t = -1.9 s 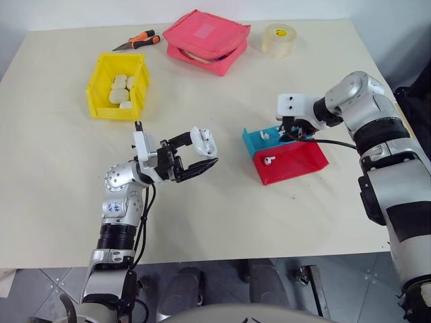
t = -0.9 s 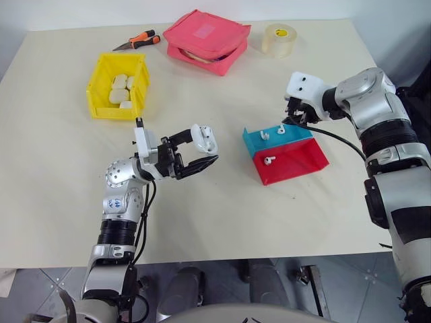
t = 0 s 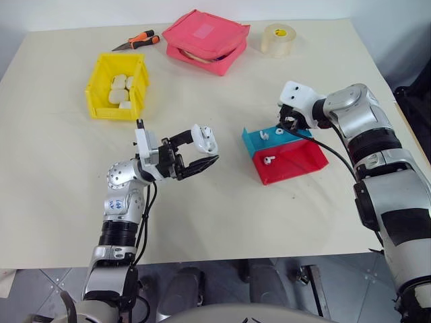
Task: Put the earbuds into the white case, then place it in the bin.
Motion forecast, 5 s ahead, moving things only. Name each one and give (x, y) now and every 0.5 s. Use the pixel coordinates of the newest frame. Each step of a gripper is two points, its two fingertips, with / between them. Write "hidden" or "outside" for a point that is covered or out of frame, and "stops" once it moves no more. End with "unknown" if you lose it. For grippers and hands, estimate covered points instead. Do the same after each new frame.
white earbud case: (205, 140) (204, 140) (204, 140) (204, 142) (203, 145) (203, 146) (203, 147) (218, 157) (225, 154) (228, 159) (228, 158)
white earbud: (279, 131) (284, 129) (285, 130) hidden (284, 130) (283, 130) (282, 129) (271, 129) (248, 140) (228, 151) (226, 158)
left gripper: (205, 130)/(219, 156) (204, 130)/(219, 156) (204, 130)/(219, 156) (204, 132)/(219, 158) (204, 135)/(218, 161) (203, 136)/(218, 161) (203, 137)/(217, 163) (221, 146)/(226, 178) (229, 144)/(234, 175) (234, 148)/(238, 179) (233, 147)/(237, 179)
right gripper: (276, 127)/(280, 123) (286, 127)/(288, 122) (283, 125)/(287, 116) (281, 130)/(283, 122) (280, 134)/(284, 125) (278, 136)/(281, 127) (279, 133)/(281, 128) (267, 133)/(270, 126) (243, 144)/(247, 136) (222, 154)/(227, 146) (221, 162)/(226, 154)

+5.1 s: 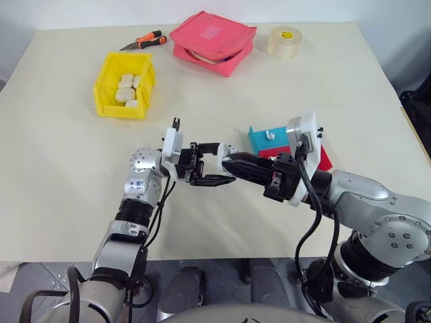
white earbud case: (228, 157) (229, 157) (228, 158) (230, 158) (224, 150) (221, 151) (218, 152) (216, 152) stops
white earbud: (227, 159) (228, 164) (228, 161) (232, 166) (235, 170) hidden hidden hidden (290, 135) (285, 133) (282, 133)
left gripper: (232, 147)/(236, 179) (233, 147)/(237, 178) (233, 148)/(236, 178) (234, 148)/(237, 178) (228, 139)/(233, 170) (224, 139)/(231, 170) (221, 141)/(228, 171) (219, 140)/(226, 170) stops
right gripper: (222, 163)/(226, 155) (224, 167)/(228, 159) (224, 164)/(229, 157) (228, 170)/(233, 163) (238, 169)/(242, 164) (271, 148)/(274, 144) (288, 134)/(291, 131) (284, 136)/(287, 133) (292, 139)/(296, 135) (283, 135)/(287, 130) (282, 137)/(286, 132)

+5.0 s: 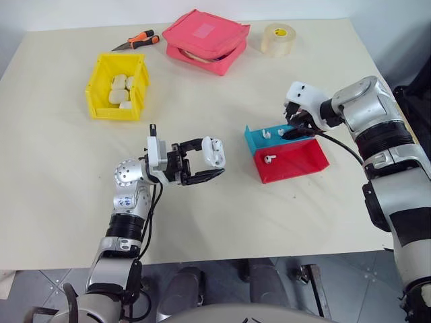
white earbud case: (213, 153) (213, 152) (213, 152) (216, 152) (224, 149) (228, 147) (227, 151) (229, 155) (227, 153) (223, 148) (225, 149)
white earbud: (281, 133) (280, 132) (279, 132) hidden (245, 137) (231, 146) (229, 150) (233, 160) (231, 159) (228, 155) (228, 156)
left gripper: (215, 141)/(224, 170) (215, 141)/(225, 169) (215, 141)/(225, 169) (219, 140)/(227, 169) (228, 138)/(233, 169) (232, 136)/(238, 167) (232, 140)/(237, 171) (234, 145)/(238, 175) (231, 143)/(236, 173) (227, 138)/(231, 168) (229, 139)/(231, 167)
right gripper: (281, 137)/(286, 132) (277, 138)/(281, 131) (277, 133)/(280, 127) (265, 133)/(268, 125) (240, 142)/(244, 133) (226, 150)/(232, 142) (223, 155)/(229, 145) (228, 165)/(233, 155) (228, 167)/(233, 155) (235, 164)/(240, 151) (249, 143)/(251, 138)

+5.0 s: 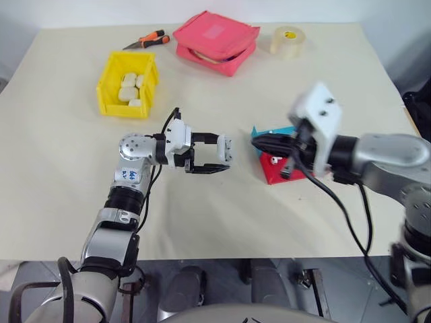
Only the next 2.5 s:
white earbud case: (225, 149) hidden (218, 128) (156, 71) (123, 94) (121, 102)
left gripper: (229, 139)/(230, 167) (234, 136)/(234, 164) (218, 116)/(223, 143) (146, 66)/(168, 80) (116, 92)/(135, 85) (129, 82)/(156, 108)
right gripper: (251, 143)/(254, 138) (214, 149)/(217, 145) (267, 143)/(269, 140) (272, 137)/(287, 107) (271, 135)/(288, 104) (291, 179)/(299, 146)

